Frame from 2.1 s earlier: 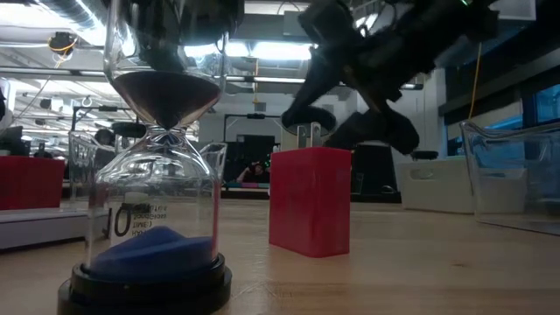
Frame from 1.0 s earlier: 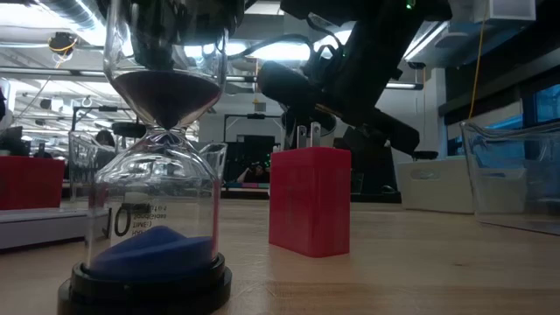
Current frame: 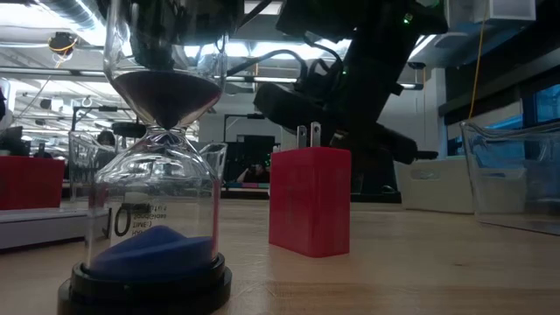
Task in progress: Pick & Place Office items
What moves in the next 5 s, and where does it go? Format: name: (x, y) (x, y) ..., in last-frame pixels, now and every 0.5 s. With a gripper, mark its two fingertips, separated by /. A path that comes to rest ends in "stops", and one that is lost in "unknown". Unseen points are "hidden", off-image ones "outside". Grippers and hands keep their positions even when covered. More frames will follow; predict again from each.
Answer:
red plug charger: hidden (284, 179) (269, 180) (265, 181) (262, 184) (263, 189) stops
robot's left gripper: (183, 108)/(181, 106) (183, 108)/(181, 106) (184, 108)/(182, 106) (184, 107)/(184, 106) (184, 107)/(184, 106) (184, 107)/(184, 106) (209, 98)/(208, 95) (257, 132)/(249, 136) (269, 159)/(262, 166) (275, 157)/(268, 158) (275, 158)/(264, 158)
robot's right gripper: (301, 195)/(318, 197) (275, 188)/(289, 190) (257, 179)/(269, 182) (256, 181)/(267, 182) (255, 183)/(263, 184) (253, 182)/(265, 183) (295, 113)/(310, 121) (349, 101)/(359, 106) stops

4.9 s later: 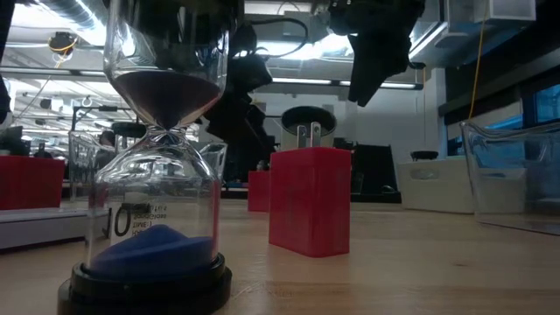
red plug charger: (263, 191) (263, 191) (263, 191) (260, 154) (234, 110) (196, 112) (187, 143) (179, 175) (175, 190) stops
robot's left gripper: (275, 158)/(265, 158) (276, 188)/(265, 195) (276, 189)/(267, 195) (280, 169)/(281, 168) (222, 95)/(226, 93) (179, 141)/(184, 140) (179, 172)/(185, 172) (179, 180)/(186, 180) (186, 163)/(195, 163) (201, 113)/(204, 101) (70, 99)/(74, 69)
robot's right gripper: (351, 101)/(360, 106) (352, 102)/(361, 106) (352, 102)/(360, 106) (351, 102)/(359, 105) (351, 102)/(359, 105) (346, 100)/(356, 104) (344, 99)/(354, 102) stops

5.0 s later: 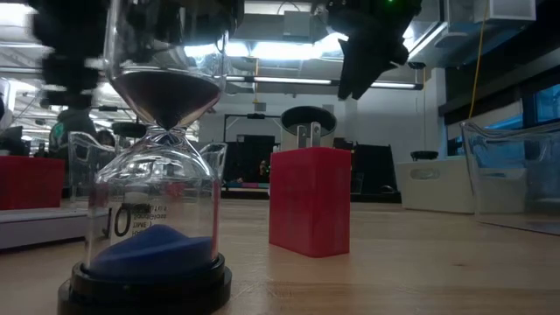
red plug charger: (29, 182) (29, 182) (29, 182) (29, 182) (29, 182) (29, 182) (29, 182) (29, 182) (27, 182) (82, 113) (128, 93)
robot's left gripper: (70, 99)/(74, 69) (31, 134)/(38, 118) (56, 139)/(64, 125) (117, 109)/(127, 87) (75, 131)/(88, 115) (67, 145)/(86, 130) (50, 168)/(70, 158) (23, 190)/(39, 185) (27, 190)/(33, 188) (89, 113)/(94, 111) (125, 95)/(133, 98)
robot's right gripper: (340, 98)/(354, 98) (340, 97)/(355, 99) (335, 94)/(351, 97) (325, 89)/(343, 94) (321, 86)/(339, 92) (321, 86)/(339, 92) (318, 83)/(336, 90) stops

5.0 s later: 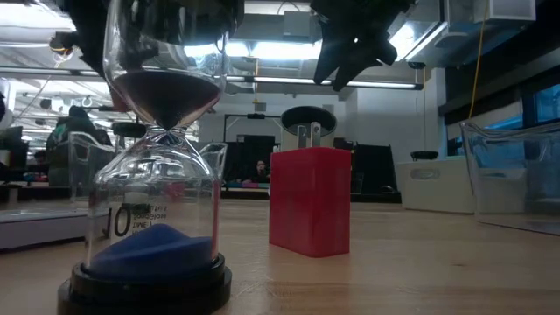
red plug charger: (128, 93) (138, 120) (146, 161) (139, 181) (136, 191) stops
robot's left gripper: (125, 95)/(133, 98) (136, 133)/(143, 135) (147, 158)/(152, 158) (127, 173)/(134, 175) (150, 148)/(158, 148) (180, 102)/(185, 97) (167, 82)/(167, 73) (135, 90)/(136, 84) (124, 88)/(122, 83) (124, 119)/(109, 118) (127, 123)/(108, 125)
robot's right gripper: (316, 82)/(335, 89) (315, 81)/(333, 89) (313, 80)/(332, 88) (313, 81)/(332, 88) (313, 81)/(332, 88) (313, 80)/(332, 88) (313, 80)/(332, 88) (297, 67)/(319, 78) (286, 56)/(308, 71) (287, 56)/(307, 71) (287, 60)/(306, 76)

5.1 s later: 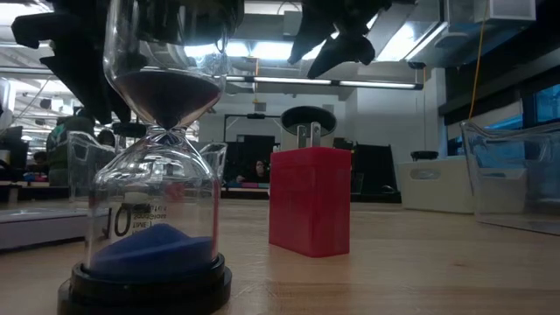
small hourglass with white sand: (131, 170) (131, 170) (133, 170) (145, 167) (216, 162) (276, 167) (289, 174) stops
robot's left gripper: (127, 123)/(109, 126) (127, 138)/(112, 139) (147, 140)/(130, 141) (146, 141)/(134, 141) (214, 120)/(215, 118) (287, 153)/(291, 156) (298, 153)/(301, 158) (294, 142)/(298, 148) (233, 99)/(235, 97) (179, 88)/(183, 82) (171, 81)/(174, 76)
robot's right gripper: (290, 63)/(309, 78) (292, 65)/(311, 80) (292, 63)/(310, 80) (292, 63)/(309, 80) (298, 48)/(311, 73) (320, 21)/(329, 53) (328, 31)/(336, 60) (331, 35)/(339, 62) (324, 41)/(333, 62) (301, 61)/(315, 81) (285, 111)/(313, 125)

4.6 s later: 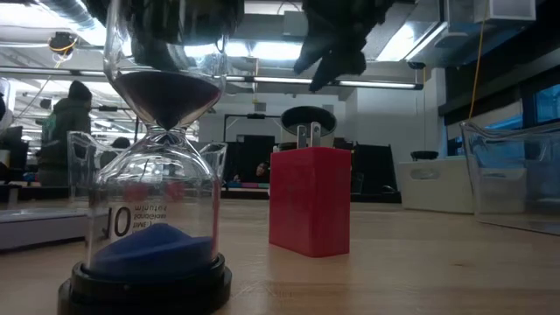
small hourglass with white sand: (291, 177) (291, 177) (291, 177) (291, 177) (291, 177) (291, 177) (291, 177) (302, 164) (327, 133) (353, 102) (440, 88)
robot's left gripper: (176, 86)/(180, 81) (171, 81)/(174, 76) (168, 84)/(170, 81) stops
robot's right gripper: (296, 73)/(311, 91) (283, 120)/(313, 134) (272, 122)/(305, 137) (270, 121)/(305, 136) (272, 129)/(309, 141) (268, 142)/(307, 152) (268, 150)/(305, 157) (274, 152)/(299, 157) (276, 148)/(298, 153) (335, 82)/(352, 89) (420, 72)/(439, 74)

